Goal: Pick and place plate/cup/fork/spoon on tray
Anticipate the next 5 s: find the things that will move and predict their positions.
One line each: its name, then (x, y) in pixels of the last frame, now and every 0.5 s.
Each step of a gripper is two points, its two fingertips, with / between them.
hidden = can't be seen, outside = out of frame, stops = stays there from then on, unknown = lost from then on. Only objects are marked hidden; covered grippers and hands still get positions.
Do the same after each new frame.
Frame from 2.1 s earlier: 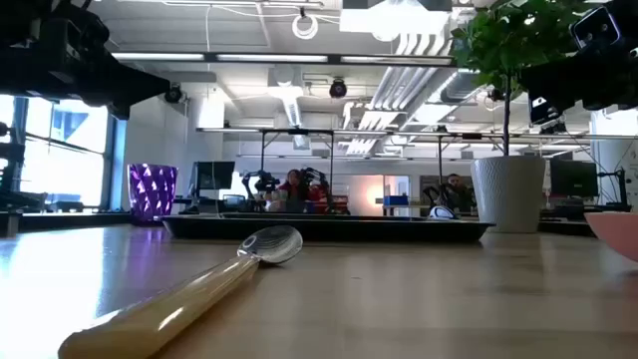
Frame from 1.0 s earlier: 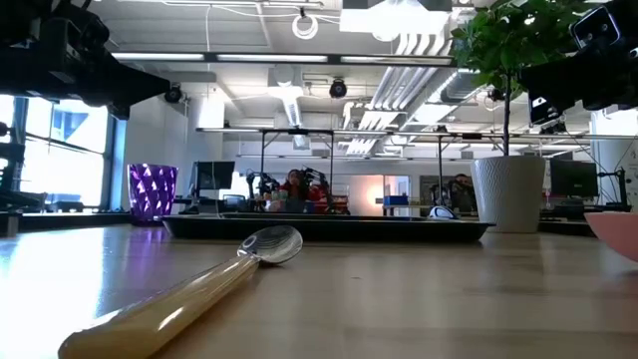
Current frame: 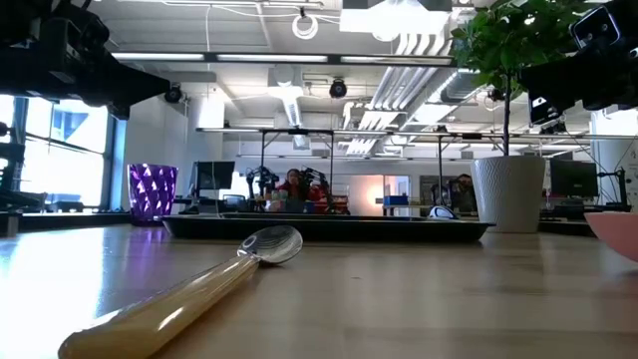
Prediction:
robot's left gripper: (171, 86)/(171, 86) (171, 85)/(171, 85) (173, 70)/(173, 69) (177, 77)/(177, 77) (177, 62)/(177, 62) (188, 98)/(188, 98) (193, 86)/(193, 86) (195, 52)/(195, 51) (199, 12)/outside (252, 32)/(252, 18) (389, 73)/(397, 60)
robot's right gripper: (521, 79)/(520, 80) (521, 79)/(520, 80) (495, 92)/(494, 92) (497, 87)/(497, 87) (501, 65)/(501, 66) (489, 117)/(489, 117) (489, 124)/(489, 124) (489, 66)/(489, 67) (502, 12)/(501, 13) (473, 19)/(473, 21) outside/(445, 9)

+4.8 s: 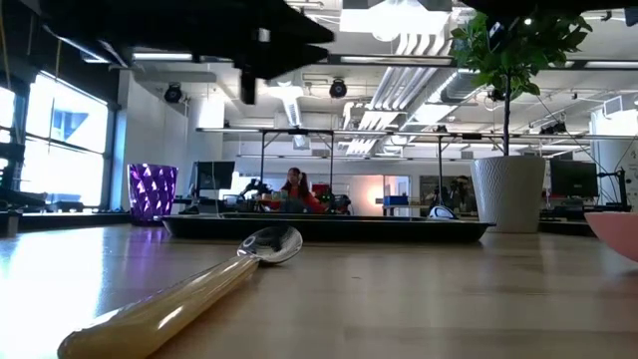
pink plate: (620, 233) (620, 233) (620, 233) (618, 233) (607, 208) (474, 116) (348, 100) (328, 167) (329, 200) (330, 209) (331, 213)
robot's left gripper: (334, 55)/(339, 41) (449, 136)/(464, 125) (455, 149)/(475, 136) (368, 121)/(383, 112) (297, 118)/(308, 112) (296, 134)/(306, 131) (274, 138)/(284, 135) (274, 144)/(283, 141) (244, 183)/(255, 183) (234, 137)/(245, 134) (219, 134)/(229, 131)
robot's right gripper: outside (454, 49)/(456, 58) (535, 131)/(532, 138) outside/(630, 220) outside (546, 150)/(546, 150) (371, 109)/(371, 109) (356, 184)/(356, 184) (365, 196)/(365, 196) (370, 189)/(376, 184) (340, 140)/(349, 141)

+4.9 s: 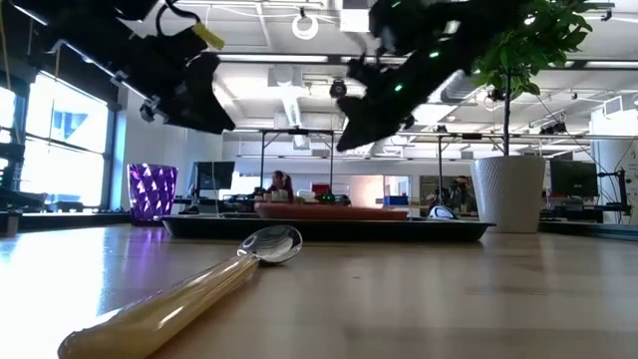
spoon with wooden handle: (187, 297) (187, 297) (187, 297) (187, 297) (187, 297) (187, 297) (187, 297) (187, 297) (187, 297) (187, 297) (206, 300)
robot's left gripper: (223, 131)/(234, 128) (239, 136)/(249, 131) (275, 149)/(283, 143) (267, 115)/(275, 113) (253, 111)/(253, 103) (231, 93)/(230, 87) (233, 82)/(232, 75) (234, 83)/(232, 74) (232, 81)/(227, 70) (235, 100)/(232, 92) (236, 102)/(232, 93)
robot's right gripper: (337, 152)/(346, 151) (340, 110)/(341, 123) (327, 134)/(329, 147) (284, 183)/(293, 189) (289, 174)/(297, 189) (289, 180)/(302, 193) (298, 185)/(313, 196) (298, 190)/(318, 203) (301, 193)/(322, 208) (301, 202)/(320, 214) (286, 219)/(305, 230)

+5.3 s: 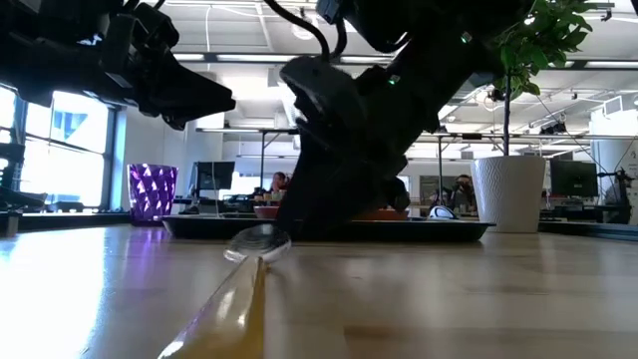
spoon with wooden handle: (234, 303) (276, 255) (274, 226) (273, 196) (270, 170) (264, 160) (261, 166) (242, 173) (244, 192) (245, 211) hidden
robot's left gripper: (236, 104)/(232, 95) (236, 103)/(232, 95) (236, 103)/(233, 95) (237, 103)/(234, 95) (238, 89)/(236, 79) (228, 65)/(228, 56) (230, 65)/(230, 56) (229, 63)/(229, 55) (229, 61)/(229, 54) (229, 65)/(229, 58) (227, 58)/(226, 50)
robot's right gripper: (280, 228)/(299, 241) (263, 243)/(283, 258) (252, 243)/(266, 256) (253, 241)/(253, 242) (257, 127)/(257, 127) (287, 144)/(287, 144) (277, 146)/(277, 146) (259, 155)/(259, 155) (238, 183)/(238, 183) (245, 198)/(247, 198) (220, 177)/(235, 180)

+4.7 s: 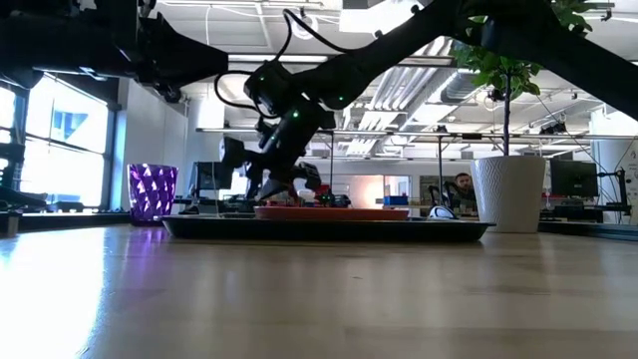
robot's left gripper: (229, 65)/(229, 58) (208, 19)/(203, 7) outside outside outside outside (51, 69)/(34, 52) outside outside outside outside
robot's right gripper: (245, 197)/(255, 199) (192, 167)/(209, 169) (101, 152)/(124, 160) (43, 129)/(75, 145) outside/(48, 152) outside/(17, 173) outside/(18, 181) (26, 237)/(77, 235) outside/(39, 225) outside/(28, 216) outside/(11, 225)

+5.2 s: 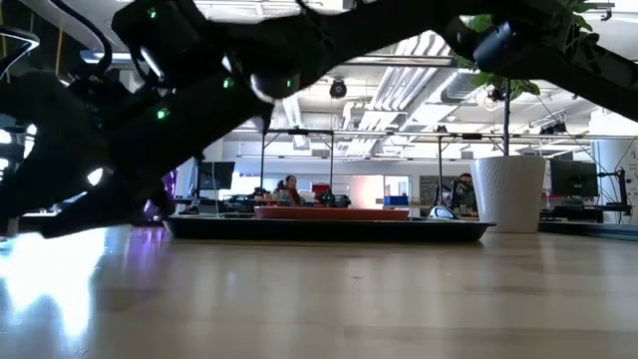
fork with wooden handle: hidden hidden hidden hidden hidden (88, 196) (76, 185) (192, 162) (236, 161) (226, 175) (238, 187)
robot's left gripper: outside outside outside outside (7, 170)/(7, 170) (136, 183)/(136, 182) (147, 172)/(149, 169) (153, 72)/(156, 53) (168, 87)/(178, 73) (174, 107)/(185, 94) (178, 109)/(192, 95)
robot's right gripper: outside/(38, 232) (25, 247)/(74, 254) (18, 200)/(66, 217) (112, 231)/(144, 238) (132, 92)/(158, 141) (159, 136)/(187, 174) (175, 159)/(176, 160) (232, 113)/(232, 113) (242, 29)/(242, 29) (224, 121)/(224, 121) (248, 137)/(248, 137)

